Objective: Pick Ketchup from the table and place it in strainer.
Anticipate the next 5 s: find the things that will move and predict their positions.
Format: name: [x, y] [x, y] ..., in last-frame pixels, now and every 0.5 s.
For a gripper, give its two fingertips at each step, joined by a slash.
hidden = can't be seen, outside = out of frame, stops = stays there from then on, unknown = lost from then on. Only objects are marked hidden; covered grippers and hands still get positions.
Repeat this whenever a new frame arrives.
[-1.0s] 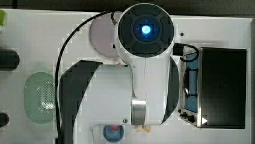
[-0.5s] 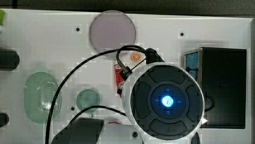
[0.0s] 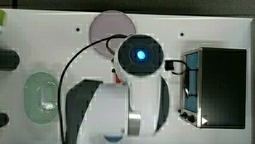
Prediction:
red ketchup bottle: [121, 80] hidden hidden [121, 80] [121, 80] [121, 80] [122, 81] [123, 81] [104, 81] [70, 90] [42, 97]
gripper: [141, 83]/[122, 67] [136, 80]/[115, 78] [135, 82]/[115, 85] [133, 87]/[116, 89] [132, 85]/[116, 88] [129, 85]/[118, 87] [130, 91]/[119, 93] [132, 88]/[117, 90] [107, 87]/[92, 89] [72, 99]/[58, 101] [43, 105]/[28, 105]

